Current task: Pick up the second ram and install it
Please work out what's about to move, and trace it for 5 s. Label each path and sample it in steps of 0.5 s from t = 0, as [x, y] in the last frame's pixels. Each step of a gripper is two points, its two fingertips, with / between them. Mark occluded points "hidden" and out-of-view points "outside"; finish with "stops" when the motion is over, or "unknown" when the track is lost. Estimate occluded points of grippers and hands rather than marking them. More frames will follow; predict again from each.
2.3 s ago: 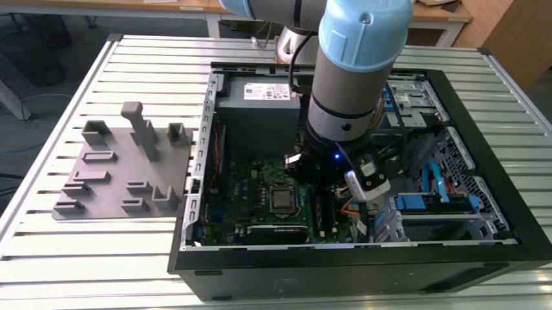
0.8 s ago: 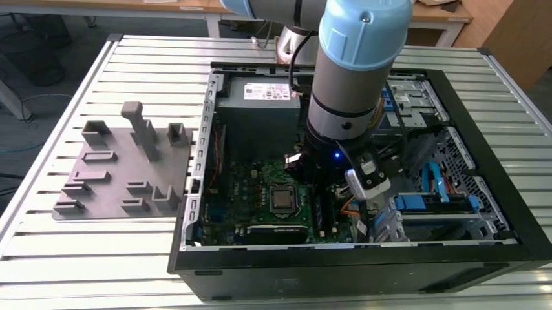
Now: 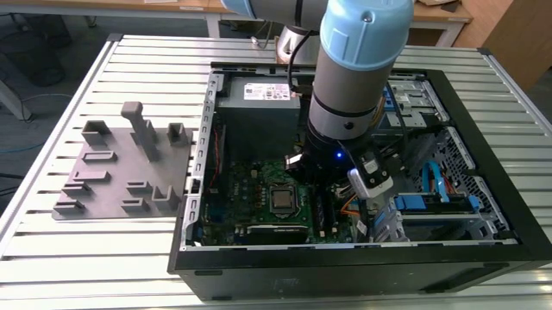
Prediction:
gripper: [320, 192]/[318, 192] [319, 192]/[317, 192] [319, 193]/[317, 193] [319, 193]/[317, 193] [321, 193]/[315, 193] [323, 193]/[313, 193] [324, 188]/[315, 189] [326, 184]/[316, 184] [327, 181]/[317, 181] [328, 179]/[317, 180] [328, 177]/[318, 177]

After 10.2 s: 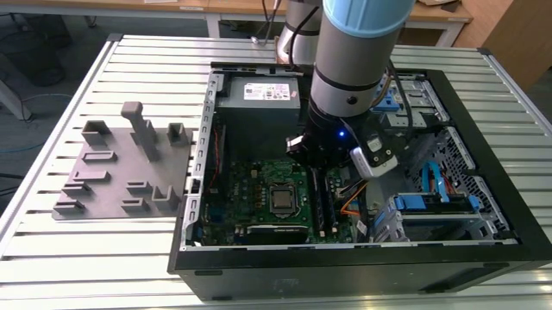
gripper: [320, 178]/[320, 178] [320, 177]/[319, 177] [319, 175]/[319, 175] [318, 172]/[317, 172] stops

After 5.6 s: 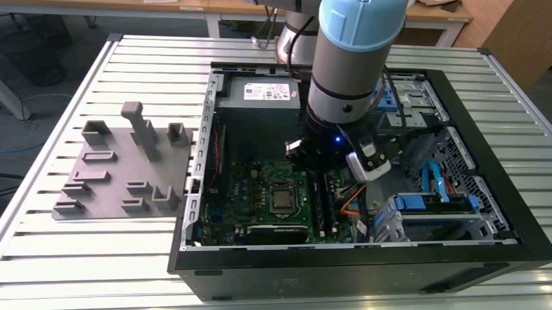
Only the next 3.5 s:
gripper: [318, 179]/[318, 179] [319, 189]/[319, 189] [321, 199]/[320, 199] [321, 205]/[321, 205] [321, 206]/[320, 206] [321, 204]/[321, 204] [323, 200]/[323, 200] [326, 194]/[325, 194]

